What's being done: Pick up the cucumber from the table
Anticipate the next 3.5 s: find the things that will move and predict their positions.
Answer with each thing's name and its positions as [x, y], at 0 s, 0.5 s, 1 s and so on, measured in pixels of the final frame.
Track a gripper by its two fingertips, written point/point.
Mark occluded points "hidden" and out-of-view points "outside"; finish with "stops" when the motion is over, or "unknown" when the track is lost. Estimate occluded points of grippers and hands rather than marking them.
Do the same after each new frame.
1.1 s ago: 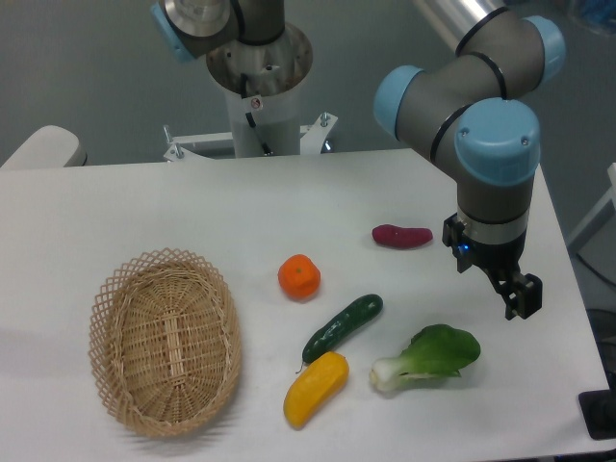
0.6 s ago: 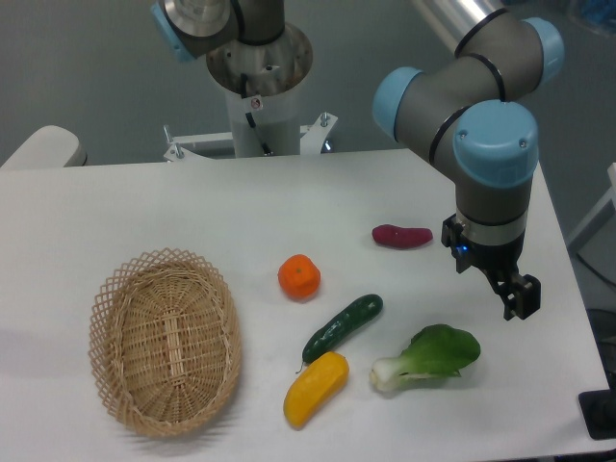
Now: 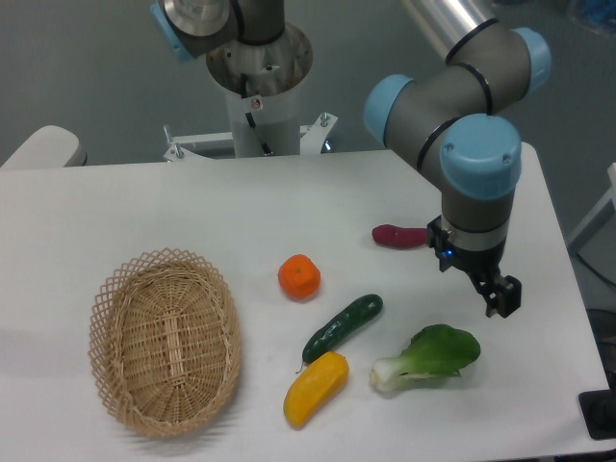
dark green cucumber: [342, 328] [342, 328] [342, 328] [342, 328] [342, 328] [341, 326] [350, 319] [371, 305]
gripper: [490, 311]/[448, 270] [451, 300]/[405, 269] [387, 313]/[348, 280] [364, 325]/[329, 291] [356, 332]/[322, 298] [348, 325]/[337, 314] [352, 325]/[345, 316] [382, 296]/[375, 287]

